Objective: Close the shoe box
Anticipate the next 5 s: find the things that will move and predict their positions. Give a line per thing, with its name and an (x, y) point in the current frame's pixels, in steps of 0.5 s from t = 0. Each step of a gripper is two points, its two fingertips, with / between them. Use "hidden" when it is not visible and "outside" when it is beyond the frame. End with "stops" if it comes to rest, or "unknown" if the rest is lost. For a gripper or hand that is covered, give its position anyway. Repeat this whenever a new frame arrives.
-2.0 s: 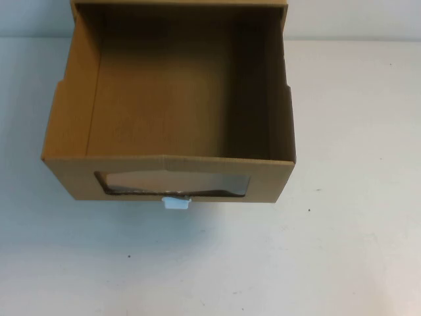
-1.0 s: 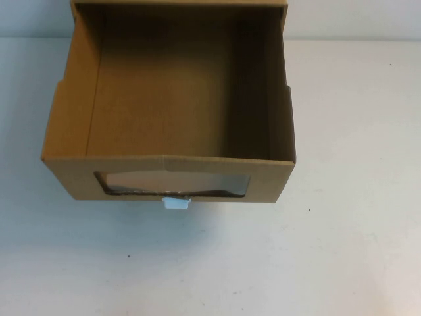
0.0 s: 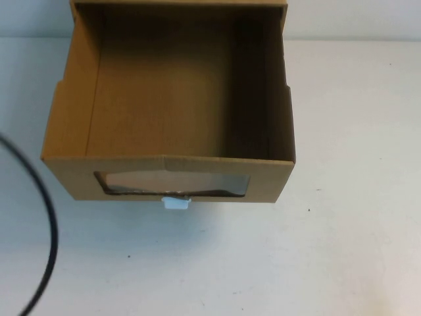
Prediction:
brown cardboard shoe box drawer: (171, 108) (171, 108) (171, 108) (171, 108) (171, 108) (171, 108) (171, 108) (172, 102) (175, 84) (177, 65) (179, 54)
right gripper: outside outside outside outside outside (370, 211)/(370, 200) (243, 194)/(240, 182) (166, 180)/(161, 169) (168, 122)/(164, 110) (170, 67)/(168, 56) (181, 36)/(180, 24)

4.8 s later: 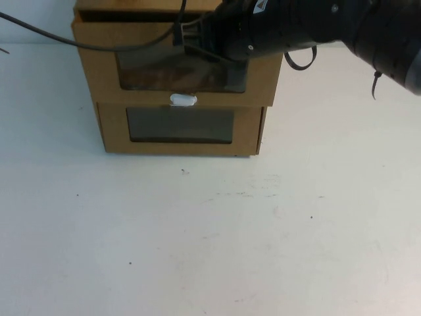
brown cardboard shoe box drawer: (179, 57) (179, 51) (179, 45) stops
right gripper: (176, 40)/(176, 28) (188, 30)/(187, 19) (200, 20)/(198, 9) (281, 35)/(278, 22) outside (406, 265)/(414, 253) (391, 307)/(397, 296) (396, 308)/(401, 297) (399, 309)/(403, 298) outside outside

